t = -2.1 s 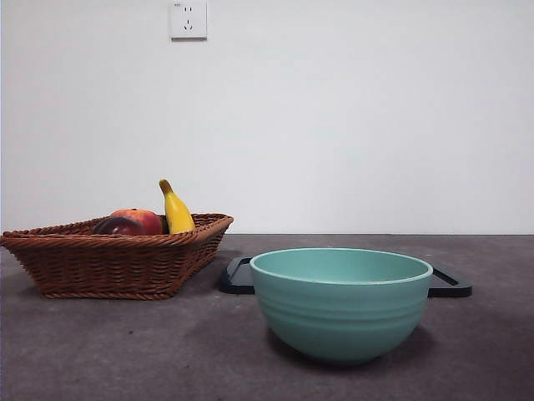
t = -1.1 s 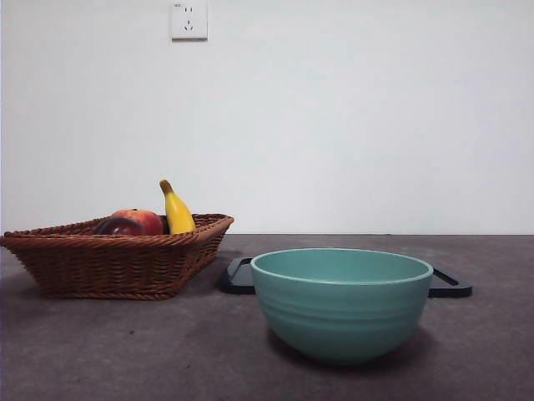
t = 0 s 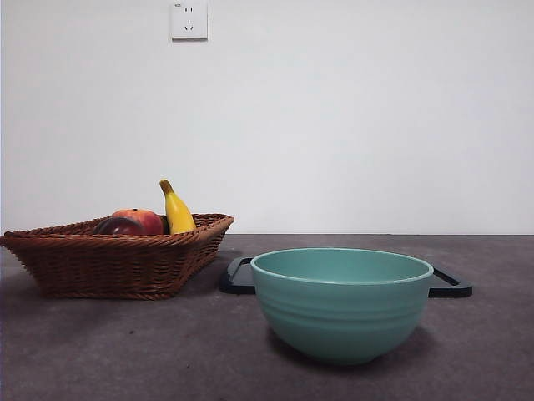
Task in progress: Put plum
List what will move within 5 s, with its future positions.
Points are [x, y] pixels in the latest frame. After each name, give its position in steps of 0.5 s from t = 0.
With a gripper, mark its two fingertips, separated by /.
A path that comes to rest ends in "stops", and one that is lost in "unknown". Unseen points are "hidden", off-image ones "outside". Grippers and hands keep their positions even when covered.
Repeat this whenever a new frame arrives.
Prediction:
dark red plum: [119, 242] [119, 242] [119, 242] [116, 242] [119, 241] [222, 152] [302, 179] [337, 271] [337, 291] stops
left gripper: outside [9, 86]/[65, 43] [72, 173]/[128, 157] [93, 243]/[146, 240] [101, 244]/[145, 241] [189, 155]/[242, 135] [268, 183]/[324, 169] [311, 269]/[362, 277] [314, 279]/[377, 292] [258, 105]/[310, 74] [127, 50]/[166, 0]

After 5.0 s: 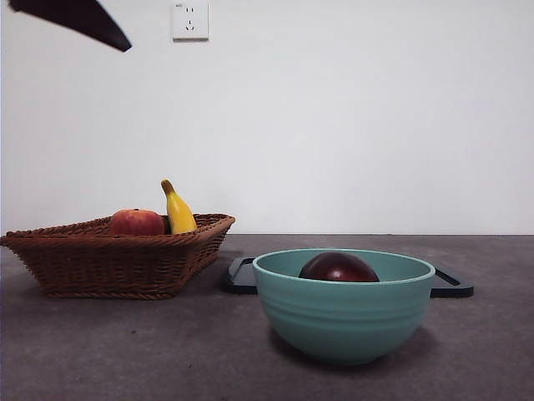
dark red plum: [337, 291] [337, 291] [337, 291] [337, 291] [337, 291] [337, 291] [334, 275] [325, 223] [331, 188] [331, 217] [330, 244]
teal ribbed bowl: [342, 304] [342, 304] [342, 304] [342, 304] [342, 304] [342, 304] [338, 289] [328, 236] [333, 199] [333, 226] [331, 252]
left gripper: [128, 49]/[167, 0] [99, 57]/[136, 0] [93, 58]/[129, 0] [94, 58]/[131, 0] [96, 57]/[133, 0] stops
right gripper: outside outside [466, 73]/[517, 126] [424, 141]/[480, 180] [388, 223]/[437, 241] [381, 274]/[411, 273] [376, 268]/[395, 266] [369, 213]/[387, 215] [370, 185]/[387, 187] [367, 213]/[382, 215] [363, 239]/[379, 241]

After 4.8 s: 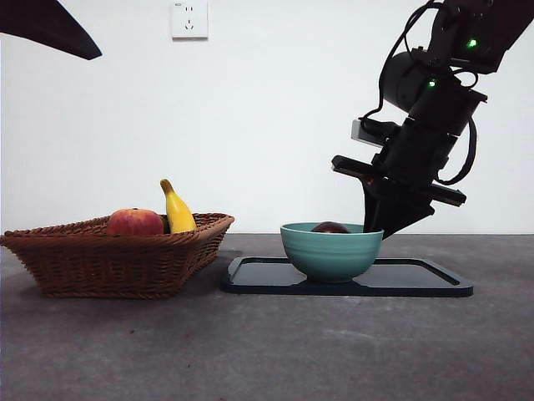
left gripper: [100, 56]/[137, 0] [100, 56]/[137, 0] [100, 56]/[137, 0] [109, 53]/[145, 0] [111, 52]/[148, 0] [111, 52]/[148, 0] [111, 52]/[148, 0] [111, 52]/[148, 0] [142, 37]/[178, 0] [208, 35]/[247, 0] [271, 112]/[317, 86]
right gripper: [365, 239]/[379, 241] [361, 239]/[379, 242] [361, 211]/[385, 216] [386, 93]/[410, 103] [452, 2]/[478, 17] outside outside outside outside outside outside

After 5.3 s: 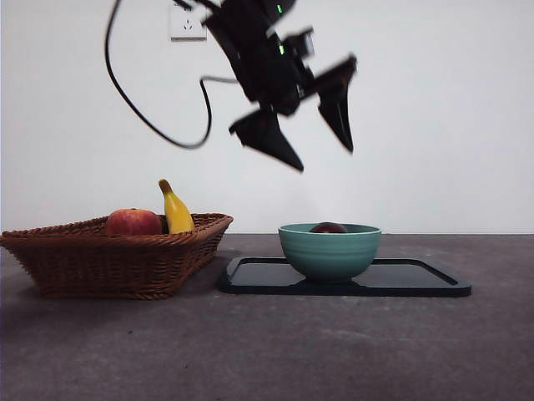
dark red plum: [330, 244] [330, 244] [329, 244] [328, 218] [317, 88] hidden hidden [91, 145] [104, 216] [109, 240] [111, 243]
left gripper: [302, 170]/[351, 152] [311, 233]/[361, 229] [312, 238]/[361, 238] [309, 217]/[351, 216] [296, 92]/[341, 82] outside outside [66, 140]/[125, 149] [87, 211]/[134, 218] [91, 238]/[139, 242] [86, 212]/[140, 208]

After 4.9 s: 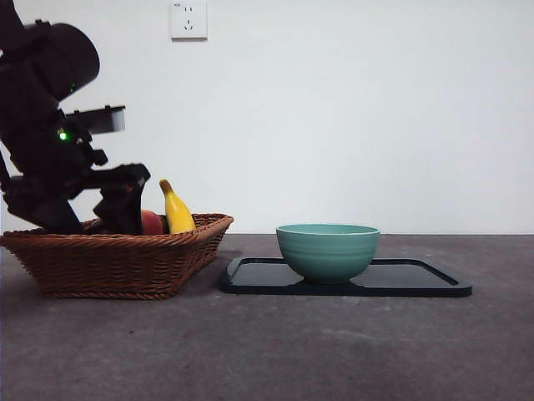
teal ribbed bowl: [329, 253] [329, 253] [329, 253] [329, 253] [329, 253] [329, 253] [329, 253] [329, 253] [328, 251] [324, 223] [337, 138]
left gripper: [85, 242]/[141, 246] [86, 97]/[135, 64] [31, 48]/[71, 0] stops
right gripper: outside outside outside outside outside [419, 79]/[458, 102] [361, 160]/[397, 171] [348, 216]/[383, 225] [356, 239]/[378, 244] [359, 210]/[373, 211] [374, 123]/[387, 126]

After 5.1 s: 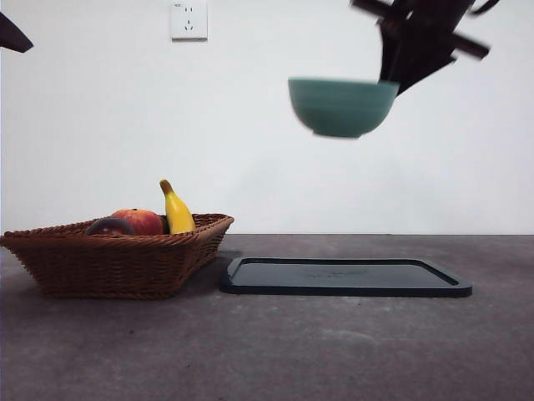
teal ribbed bowl: [343, 107] [367, 52] [363, 146] [340, 272] [339, 303] stops
left gripper: [32, 48]/[72, 0] [32, 48]/[72, 0] [32, 48]/[72, 0] [32, 48]/[72, 0] [32, 48]/[72, 0] [32, 48]/[72, 0] [32, 48]/[72, 0] [32, 44]/[72, 0] [39, 22]/[79, 0] outside outside
right gripper: [380, 92]/[394, 96] [411, 33]/[430, 41] [406, 120]/[428, 125] [380, 251]/[398, 248] [379, 276]/[402, 273] [376, 239]/[413, 241] [420, 67]/[456, 83] [500, 0]/[531, 8] [496, 0]/[527, 2] outside outside

